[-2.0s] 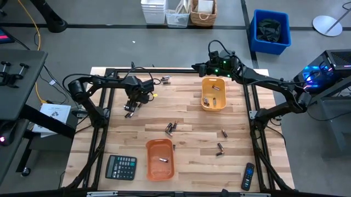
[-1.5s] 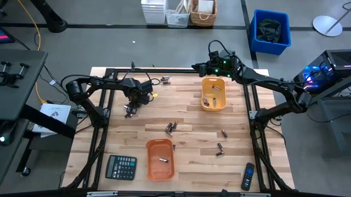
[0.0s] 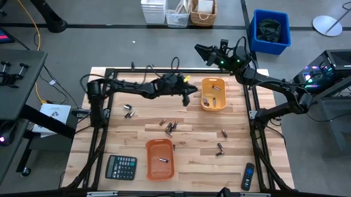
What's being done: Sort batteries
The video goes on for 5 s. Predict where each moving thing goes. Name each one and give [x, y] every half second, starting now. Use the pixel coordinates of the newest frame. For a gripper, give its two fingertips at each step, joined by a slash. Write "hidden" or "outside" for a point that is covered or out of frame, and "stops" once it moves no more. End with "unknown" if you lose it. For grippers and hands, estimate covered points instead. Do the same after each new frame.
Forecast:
black and silver battery: [196, 89] [208, 86] [211, 105] stops
black and silver battery: [132, 114] [132, 114] [132, 114] [132, 114] [132, 114] [132, 114] [132, 114] [132, 114] [132, 114] [138, 115] [145, 119]
robot's left gripper: [198, 88]/[199, 89] [210, 83]/[211, 87] [176, 92]/[178, 97] [133, 108]/[138, 111] [130, 110]/[133, 113] [132, 110]/[136, 114] [132, 110]/[136, 114] [132, 109]/[136, 112] [133, 112]/[137, 115] [142, 113]/[143, 114] [151, 114]/[151, 115]

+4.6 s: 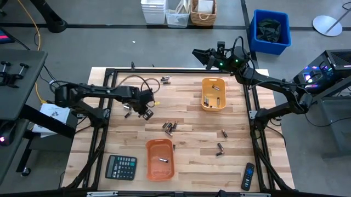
black and silver battery: [140, 114] [146, 120] [153, 122] [172, 105] [201, 94] [211, 102] stops
robot's left gripper: [144, 111]/[145, 111] [151, 122]/[151, 123] [151, 126]/[151, 127] [176, 99]/[176, 100] [208, 85]/[208, 86] [191, 93]/[192, 99] [160, 137]/[157, 145] [165, 156]/[163, 164] [165, 154]/[164, 162] [162, 155]/[162, 156] [177, 112]/[177, 113]
robot's right gripper: [193, 52]/[193, 51] [193, 53]/[193, 51] [192, 57]/[192, 55] [195, 52]/[194, 50] [201, 43]/[199, 41] [203, 42]/[201, 40] [200, 49]/[198, 46] [194, 60]/[191, 57] [193, 59]/[191, 57] [193, 59]/[191, 57] [196, 55]/[193, 53]

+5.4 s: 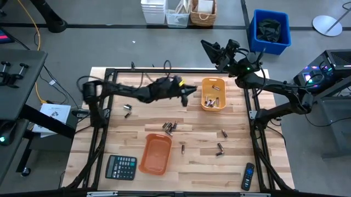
black and silver battery: [195, 88] [208, 93] [208, 94] [209, 89] stops
black and silver battery: [183, 149] [185, 149] [188, 149] [190, 149] [190, 149] [189, 149] [189, 149] [190, 149] [190, 149] [190, 149] hidden
black and silver battery: [224, 133] [224, 133] [224, 133] [224, 133] [224, 133] [224, 133] hidden hidden hidden [154, 170] [154, 168]
robot's left gripper: [196, 88]/[196, 89] [210, 84]/[211, 86] [194, 82]/[194, 87] [160, 77]/[161, 81] [156, 70]/[158, 74] [156, 69]/[158, 74] [153, 64]/[155, 70] [141, 54]/[143, 60] stops
robot's right gripper: [204, 44]/[202, 42] [203, 46]/[201, 43] [206, 47]/[204, 43] [203, 116]/[207, 114] [222, 135]/[229, 133] [224, 133]/[230, 131] [225, 133]/[227, 132] [186, 125]/[187, 125] [159, 148]/[159, 148] [169, 153]/[171, 146] [183, 153]/[190, 152]

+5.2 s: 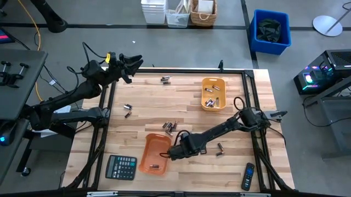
robot's left gripper: [142, 56]/[143, 60] [142, 56]/[143, 60] [141, 55]/[142, 59] [140, 53]/[140, 56] [133, 47]/[133, 51] [135, 49]/[134, 52] stops
robot's right gripper: [184, 152]/[190, 152] [187, 150]/[192, 149] [186, 149]/[187, 148] [158, 143]/[159, 142] [161, 149]/[165, 141] [207, 150]/[213, 144] [215, 149]/[221, 145] [217, 150]/[223, 146] [217, 148]/[218, 147] [197, 137]/[198, 136] [174, 130]/[174, 130]

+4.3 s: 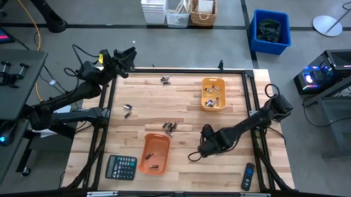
black and silver battery: [220, 152] [218, 149] [216, 146] [215, 142] hidden hidden hidden hidden hidden hidden hidden
robot's left gripper: [135, 48]/[136, 51] [135, 48]/[136, 51] [135, 48]/[136, 51] [137, 49]/[137, 52] [137, 49]/[137, 52] [137, 49]/[137, 52] [136, 49]/[137, 51] [137, 50]/[138, 52] [139, 51]/[141, 54] [147, 55]/[150, 58] [148, 54]/[151, 57]
robot's right gripper: [209, 142]/[210, 142] [180, 132]/[181, 132] [164, 137]/[164, 136] [161, 146]/[163, 144] [182, 138]/[187, 131] [223, 138]/[228, 132] [225, 131]/[229, 125] [226, 133]/[229, 127] [224, 127]/[226, 121] [204, 115]/[206, 110] [205, 119]/[206, 115]

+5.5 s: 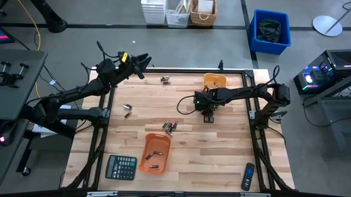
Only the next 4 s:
robot's left gripper: [148, 54]/[151, 57] [148, 55]/[151, 58] [148, 55]/[151, 58] [148, 55]/[151, 58] [151, 57]/[153, 61] [154, 71]/[154, 75] [130, 85]/[135, 90] [122, 101]/[125, 107] [124, 105]/[126, 111]
robot's right gripper: [204, 113]/[204, 109] [202, 118]/[202, 114] [198, 122]/[198, 121] [183, 123]/[182, 122] [162, 140]/[162, 139] [158, 146]/[159, 139] [171, 126]/[174, 118] [173, 115]/[178, 108] [174, 115]/[179, 108]

